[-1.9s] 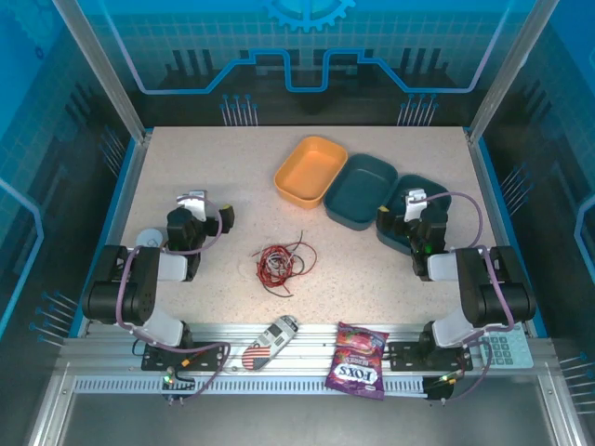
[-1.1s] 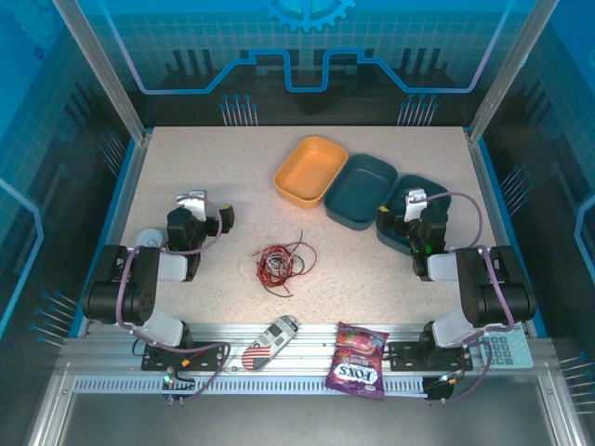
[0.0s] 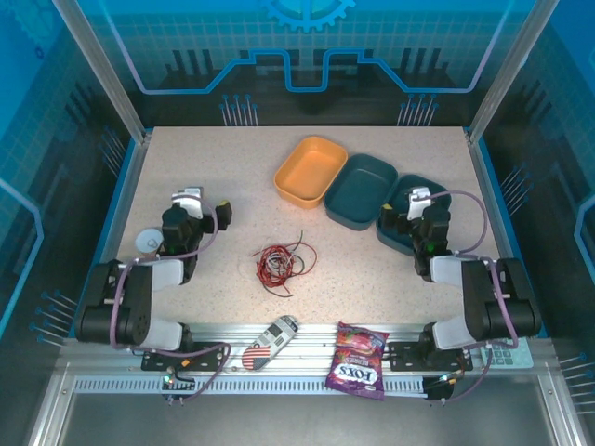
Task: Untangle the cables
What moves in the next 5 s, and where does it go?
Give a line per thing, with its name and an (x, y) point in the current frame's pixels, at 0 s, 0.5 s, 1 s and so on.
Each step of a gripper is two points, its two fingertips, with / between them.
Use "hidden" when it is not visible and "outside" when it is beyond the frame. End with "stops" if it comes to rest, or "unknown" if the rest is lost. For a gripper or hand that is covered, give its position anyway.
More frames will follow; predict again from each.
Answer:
red cable: (287, 262) (287, 262) (287, 262) (287, 262) (287, 262) (287, 262) (284, 258) (284, 247) (292, 234) (297, 226) (292, 222)
red cable: (272, 264) (272, 264) (272, 264) (272, 264) (272, 264) (272, 264) (270, 260) (269, 251) (274, 246) (274, 242) (266, 237)
red cable: (274, 269) (274, 269) (274, 269) (274, 269) (274, 269) (274, 269) (272, 266) (271, 258) (282, 254) (287, 253) (281, 253)
black cable: (286, 267) (286, 267) (286, 267) (286, 267) (286, 267) (286, 267) (284, 263) (284, 255) (296, 249) (303, 248) (304, 253)
black cable: (278, 268) (278, 268) (278, 268) (278, 268) (278, 268) (278, 268) (276, 264) (276, 255) (289, 248) (296, 243) (291, 242)
white cable: (277, 264) (277, 264) (277, 264) (277, 264) (277, 264) (278, 264) (276, 260) (277, 251) (290, 244) (297, 240) (292, 240)
robot's left gripper: (193, 201)/(224, 202) (189, 194)/(222, 193) (217, 208)/(246, 208) (239, 234)/(263, 229) (246, 252)/(272, 247) (253, 261)/(272, 258) (261, 257)/(265, 256) (253, 247)/(258, 246) (250, 243)/(253, 242) (248, 241)/(250, 241) (238, 239)/(239, 238)
robot's right gripper: (388, 206)/(419, 202) (386, 205)/(420, 203) (360, 221)/(395, 215) (328, 233)/(359, 229) (315, 251)/(337, 248) (310, 257)/(320, 255) (311, 250)/(311, 250) (306, 230)/(307, 230) (319, 207)/(320, 207) (315, 194)/(316, 194) (317, 184)/(317, 184)

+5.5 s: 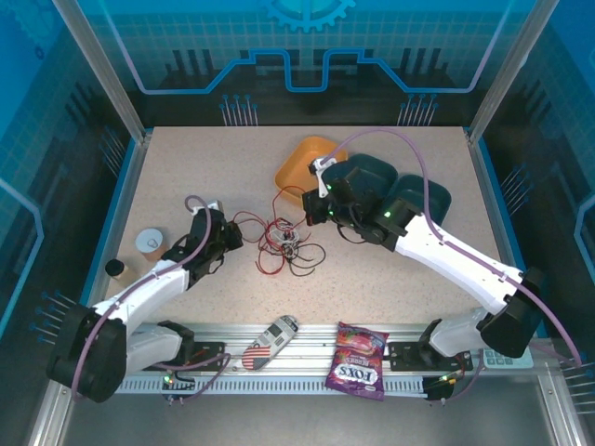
red cable: (287, 217) (298, 205) (298, 197) (301, 197) (280, 214) (274, 193) (337, 176) (376, 182) (406, 194) (416, 209) (412, 220)
red cable: (274, 253) (269, 255) (263, 255) stops
robot's left gripper: (234, 230)/(235, 230) (223, 234)/(223, 233) (222, 234)/(222, 234) (220, 236)/(220, 236) (222, 236)/(223, 236) stops
robot's right gripper: (306, 198)/(307, 197) (334, 177)/(334, 177) (341, 168)/(342, 168) (353, 164)/(353, 164) (295, 198)/(295, 198) (304, 162)/(304, 162) (361, 150)/(361, 150) (439, 159)/(440, 160) (440, 170)/(441, 170) (438, 191)/(439, 192) (434, 206)/(434, 206)

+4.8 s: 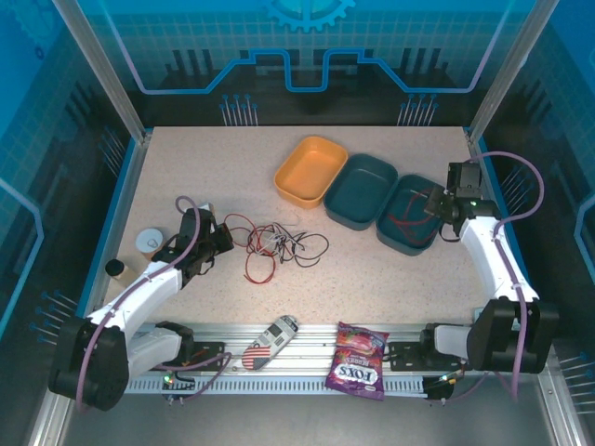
red cable: (248, 233) (248, 233) (248, 233) (248, 233) (249, 233) (253, 230) (257, 226) (259, 220) (261, 213) (262, 205) (264, 194)
robot's left gripper: (226, 234)/(226, 234) (227, 234)/(227, 234) (228, 235)/(228, 235) (228, 233)/(228, 233) (229, 234)/(230, 233) (236, 224)/(236, 224) (242, 222)/(242, 222) (244, 221)/(244, 221) (229, 219)/(254, 218) (215, 225)/(240, 218) (215, 227)/(241, 219)
robot's right gripper: (438, 204)/(439, 204) (425, 208)/(425, 208) (421, 211)/(425, 212) (425, 199)/(440, 203) (383, 191)/(402, 192) (300, 221)/(313, 214) (265, 222)/(277, 215) (262, 215)/(265, 214) (262, 210)/(262, 209) (266, 197)/(267, 197) (268, 182)/(268, 181)

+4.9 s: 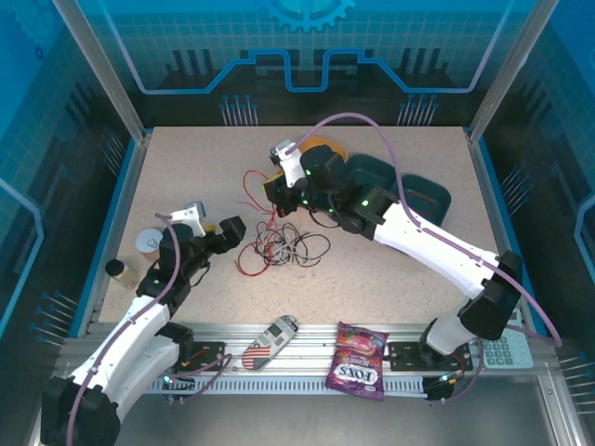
red cable: (263, 196) (270, 184) (292, 177) (315, 171) (344, 175) (378, 187) (412, 199) (417, 207) (413, 213) (409, 218) (408, 222)
robot's right gripper: (266, 186)/(266, 186) (275, 171)/(276, 170) (293, 167)/(293, 166) (317, 155)/(318, 155) (404, 162)/(404, 162) (442, 183)/(443, 183) (436, 192)/(437, 193) (433, 200)/(434, 200) (426, 206)/(427, 207) (419, 214)/(419, 215) (412, 213)/(421, 215)

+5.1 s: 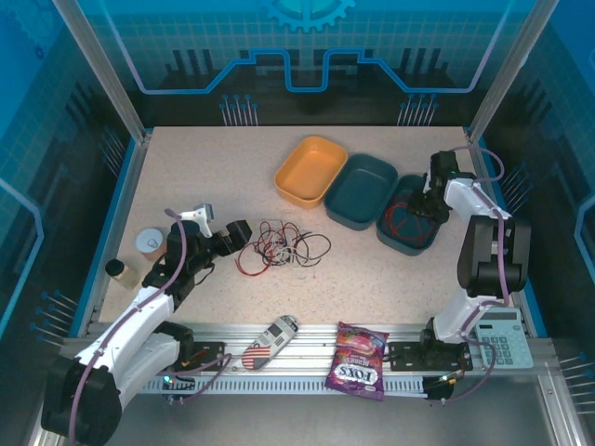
red cable: (262, 252) (262, 252) (262, 252) (262, 252) (262, 252) (262, 252) (262, 247) (260, 241) (262, 240) (280, 247) (285, 249)
black cable: (277, 245) (277, 245) (277, 245) (277, 245) (277, 245) (277, 245) (270, 245) (262, 246) (260, 249) (275, 254) (277, 256)
white cable: (282, 245) (282, 245) (282, 245) (282, 245) (282, 245) (282, 245) (277, 244) (271, 245) (269, 248) (283, 253) (285, 255)
robot's left gripper: (223, 233)/(247, 225) (223, 232)/(248, 223) (229, 237)/(253, 226) (247, 227)/(261, 218) (263, 223)/(270, 218) (264, 228)/(269, 224) (261, 222)/(261, 222) (254, 211)/(255, 210) (258, 210)/(259, 210) (290, 224)/(290, 225) (295, 228)/(295, 228)
robot's right gripper: (412, 212)/(422, 215) (410, 196)/(425, 200) (341, 207)/(373, 203) (301, 226)/(333, 214) (301, 224)/(334, 212) (304, 222)/(337, 211) (306, 221)/(339, 211) (297, 220)/(328, 211) (290, 214)/(317, 211) (303, 205)/(321, 214) (297, 210)/(308, 219)

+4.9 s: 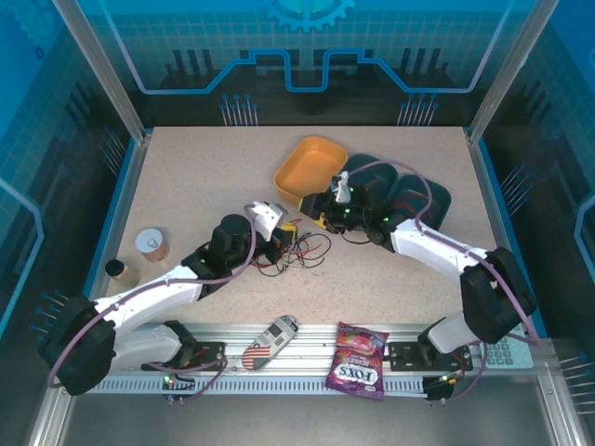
red cable: (285, 249) (285, 251) (285, 248) (295, 236) (309, 226) (306, 216) (290, 214) (269, 208) (261, 205) (265, 206) (274, 205)
black cable: (311, 249) (311, 249) (311, 249) (316, 248) (326, 245) (332, 251) (324, 250) (311, 249) (295, 250) (287, 259) (286, 267)
black cable: (277, 256) (277, 256) (278, 255) (287, 254) (308, 250) (312, 251) (300, 244) (281, 238) (263, 230) (260, 229) (271, 233)
white cable: (285, 255) (285, 255) (286, 254) (294, 251) (314, 249) (320, 248) (310, 242) (293, 240) (276, 235) (270, 235) (275, 239)
robot's left gripper: (295, 228)/(295, 228) (295, 230)/(295, 230) (292, 232)/(295, 235) (279, 221)/(301, 246) (260, 218)/(287, 237) (269, 226)/(295, 240) (257, 223)/(283, 235) (259, 234)/(287, 243) (243, 240)/(260, 238) (230, 241)/(244, 236) (241, 238)/(262, 236)
robot's right gripper: (299, 208)/(310, 217) (289, 217)/(296, 223) (290, 219)/(291, 219) (298, 211)/(298, 211) (320, 193)/(320, 193) (312, 179)/(313, 179) (285, 183)/(285, 183) (259, 184)/(260, 184) (258, 177)/(258, 177) (274, 173)/(274, 173) (292, 169)/(293, 169)

